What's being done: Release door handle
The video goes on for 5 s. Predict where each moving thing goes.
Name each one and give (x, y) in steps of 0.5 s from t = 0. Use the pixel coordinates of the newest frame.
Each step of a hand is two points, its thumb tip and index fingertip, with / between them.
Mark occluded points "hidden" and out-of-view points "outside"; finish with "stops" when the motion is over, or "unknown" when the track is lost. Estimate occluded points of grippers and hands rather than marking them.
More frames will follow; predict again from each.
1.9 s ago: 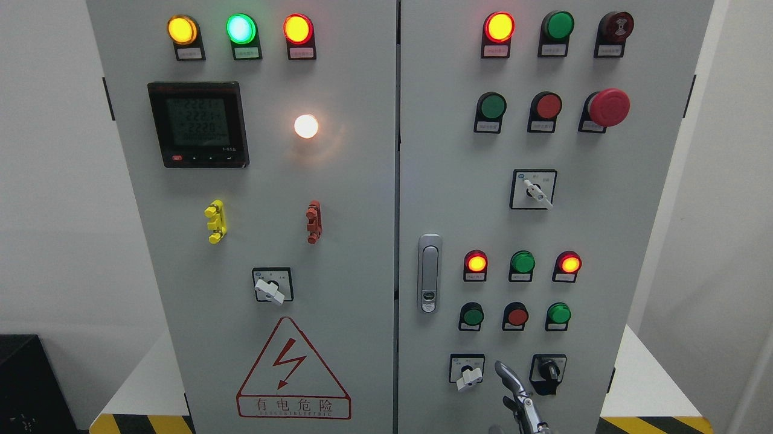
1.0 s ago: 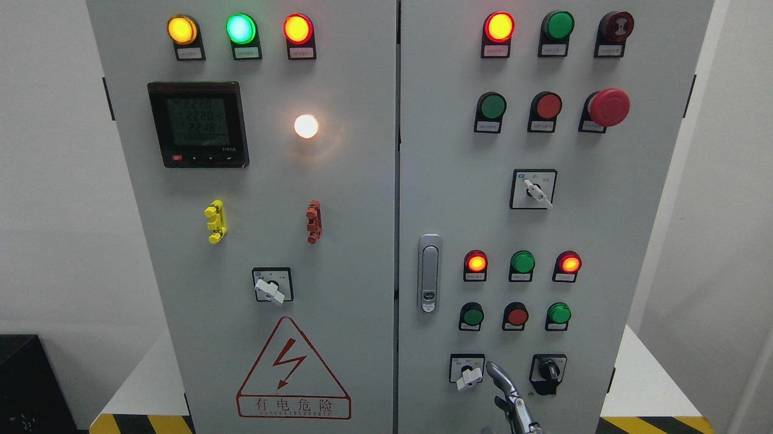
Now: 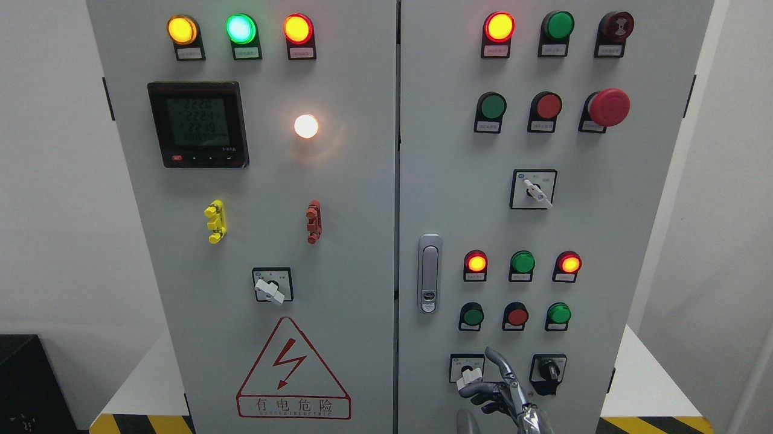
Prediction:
five-fingered robot hand: (461, 411)/(488, 351) (436, 402)/(469, 335) (418, 391)/(452, 323) (407, 380)/(436, 314) (405, 370)/(432, 304) (403, 363)/(428, 297) (403, 359)/(428, 295) (404, 358)/(428, 295) (405, 359)/(428, 295) (405, 362)/(428, 296) (405, 367)/(428, 300)

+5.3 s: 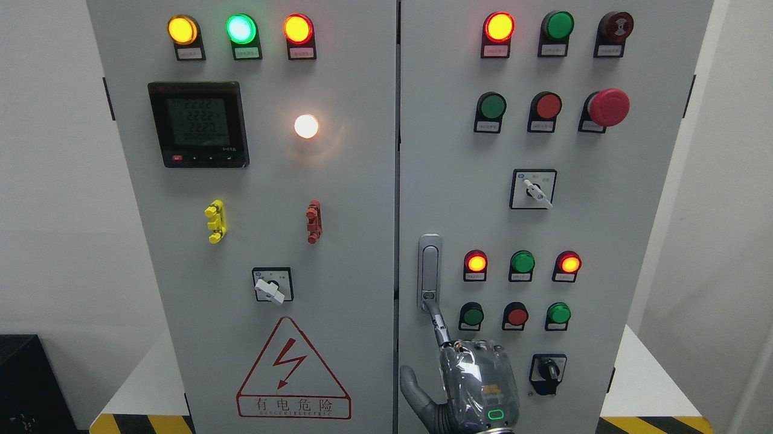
five-fingered robot hand: (405, 369)/(428, 301) (404, 371)/(429, 301) (403, 374)/(428, 307) (405, 373)/(429, 305) (407, 371)/(432, 306) (407, 368)/(434, 324) (406, 365)/(436, 341) (405, 358)/(441, 349) (403, 346)/(452, 341) (406, 329)/(454, 326) (409, 311)/(457, 310)

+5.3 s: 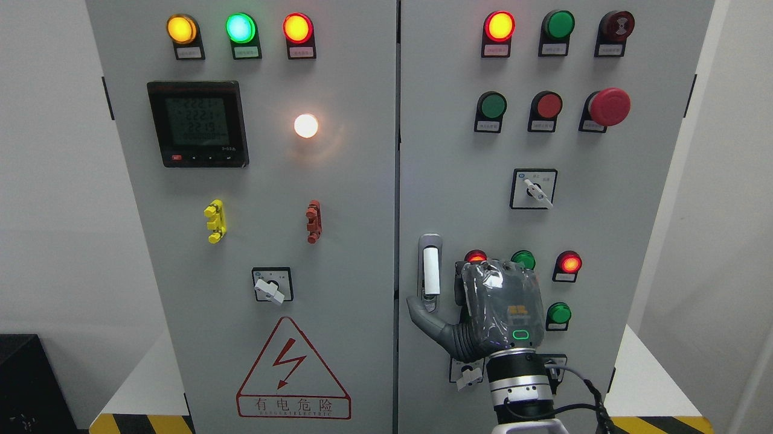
silver door handle lever: (431, 270) (431, 270) (431, 270) (433, 270) (436, 269) (439, 268) (441, 266) (444, 264) (446, 262) stops
five-fingered robot hand: (411, 300)/(459, 300) (416, 295)/(460, 299) (418, 291)/(461, 298) (420, 289)/(462, 299) (426, 287)/(465, 298) (432, 287)/(470, 297) (439, 285)/(476, 295) (445, 283)/(482, 293) (454, 280)/(488, 290) (457, 278)/(491, 287) (461, 275)/(495, 284)

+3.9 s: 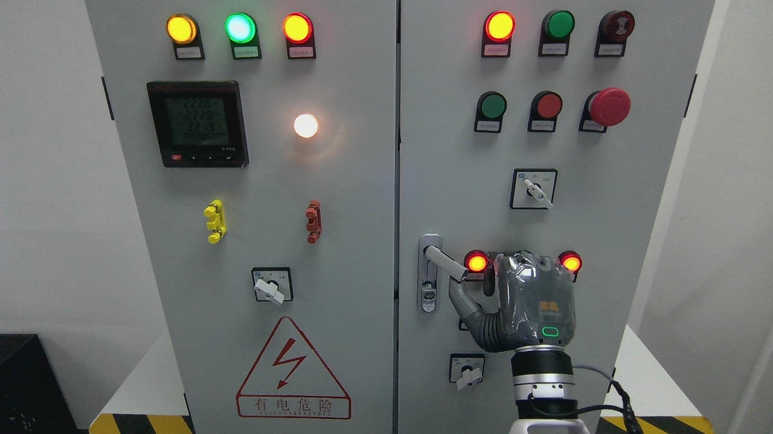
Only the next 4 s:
five-fingered robot hand: (453, 281)/(488, 291) (456, 278)/(491, 288) (460, 276)/(494, 285) (462, 274)/(495, 284) (461, 287)/(494, 302) (470, 333)/(500, 338) (507, 345)/(533, 317) (526, 344)/(565, 292) (542, 344)/(592, 271)

